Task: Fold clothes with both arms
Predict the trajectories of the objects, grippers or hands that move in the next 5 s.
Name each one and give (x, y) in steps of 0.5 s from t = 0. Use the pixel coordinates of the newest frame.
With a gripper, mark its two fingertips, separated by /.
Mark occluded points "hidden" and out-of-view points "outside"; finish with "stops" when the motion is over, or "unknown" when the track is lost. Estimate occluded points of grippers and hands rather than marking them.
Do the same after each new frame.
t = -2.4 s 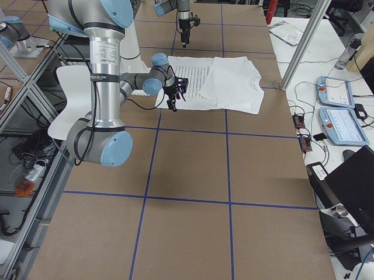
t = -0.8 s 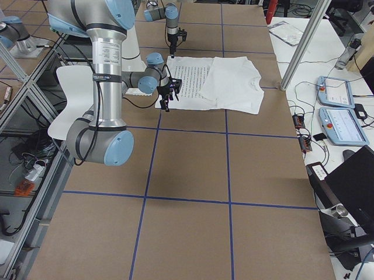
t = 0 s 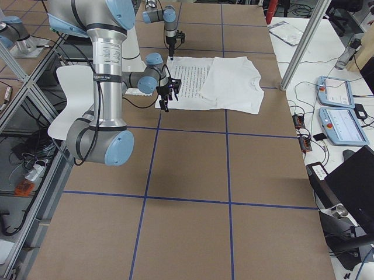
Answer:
robot's right gripper: (171, 101)/(168, 112) (171, 101)/(167, 112) (171, 101)/(167, 112) (171, 101)/(167, 112) (170, 101)/(166, 112) (168, 98)/(163, 108) (165, 99)/(161, 108) (162, 101)/(159, 109) (161, 103)/(158, 110) stops

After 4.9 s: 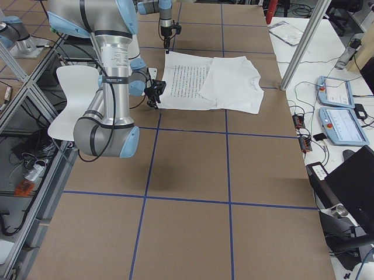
white printed T-shirt: (211, 83) (210, 81) (209, 80) (208, 79) (207, 80) (211, 81) (216, 82) (220, 83) stops
robot's left gripper: (168, 54)/(168, 54) (168, 54)/(168, 54) (167, 53)/(167, 53) (161, 44)/(161, 44) (171, 36)/(171, 36) (202, 37)/(202, 37) (219, 32)/(219, 33) (230, 46)/(230, 46) (234, 52)/(234, 52) (233, 53)/(233, 53) (232, 54)/(232, 55)
robot's right gripper: (160, 103)/(157, 109) (158, 106)/(158, 106) (158, 98)/(158, 99) (156, 79)/(156, 79) (167, 72)/(166, 72) (196, 77)/(196, 77) (214, 76)/(214, 76) (230, 84)/(230, 84) (236, 96)/(236, 97) (236, 102)/(236, 103) (236, 101)/(236, 101)

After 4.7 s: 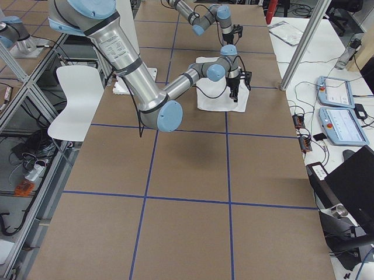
white printed T-shirt: (221, 85) (221, 85) (221, 85) (221, 85) (221, 85) (221, 85) (221, 85) (224, 81) (227, 75) (230, 70) (234, 69)
robot's left gripper: (232, 54)/(232, 54) (231, 55)/(231, 55) (229, 52)/(227, 56) (220, 46)/(215, 51) (205, 53)/(200, 58) (202, 56)/(198, 62) (200, 60)/(199, 61) (201, 59)/(201, 59) (219, 47)/(218, 48) (243, 43)/(243, 43) (257, 43)/(257, 44)
robot's right gripper: (236, 102)/(236, 102) (236, 100)/(236, 101) (238, 96)/(237, 100) (242, 92)/(240, 103) (242, 91)/(241, 102) stops

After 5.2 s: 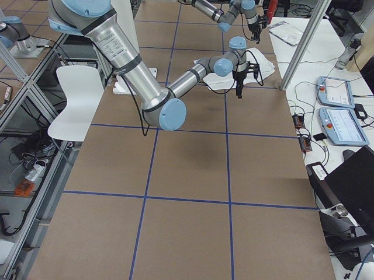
white printed T-shirt: (236, 69) (236, 69) (236, 69) (236, 69) (236, 69) (236, 69) (234, 72) (229, 79) (225, 85) (224, 87) (223, 89)
robot's left gripper: (258, 42)/(257, 44) (257, 37)/(254, 43) (256, 36)/(253, 43) (255, 36)/(251, 43) (255, 36)/(251, 43) (255, 36)/(251, 43) (255, 36)/(251, 43) (254, 36)/(250, 43) (254, 36)/(250, 43) (252, 37)/(248, 43) (249, 38)/(244, 44)
robot's right gripper: (242, 87)/(240, 98) (246, 79)/(243, 89) (243, 76)/(240, 85) (240, 78)/(238, 87) (239, 80)/(237, 88) (239, 81)/(237, 86) (237, 80)/(237, 80) (227, 87)/(227, 87) (215, 99)/(215, 99) (211, 97)/(209, 102) (209, 83)/(206, 91)

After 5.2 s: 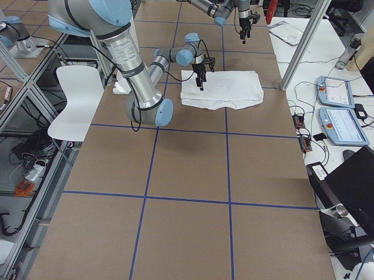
robot's left gripper: (248, 39)/(244, 44) (247, 38)/(243, 44) (247, 39)/(242, 44) (247, 39)/(242, 44) (247, 39)/(243, 44) (247, 38)/(243, 44) (246, 38)/(242, 43) (246, 37)/(242, 42) (236, 40)/(232, 43) (207, 53)/(205, 55) (194, 63)/(192, 67)
robot's right gripper: (205, 82)/(203, 90) (201, 87)/(200, 93) (200, 91)/(200, 97) (199, 94)/(199, 98) (198, 96)/(198, 100) (193, 102)/(194, 106) (189, 112)/(191, 115) (200, 106)/(201, 113) (202, 109)/(201, 120) (200, 112)/(199, 124) (200, 112)/(199, 124)

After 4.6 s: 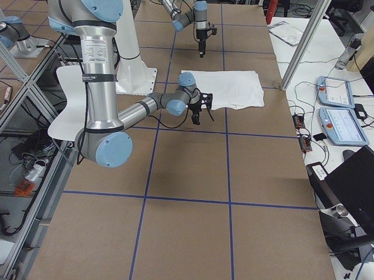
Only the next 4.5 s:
robot's left gripper: (203, 56)/(201, 59) (191, 65)/(190, 69) (186, 69)/(184, 72) (185, 71)/(184, 74) stops
robot's right gripper: (200, 112)/(199, 124) (200, 112)/(199, 124) (200, 112)/(199, 124) (200, 112)/(198, 124) (200, 112)/(198, 124) (200, 112)/(198, 124) (201, 103)/(196, 114) (194, 90)/(185, 98) (195, 89)/(184, 96) (194, 94)/(182, 99)

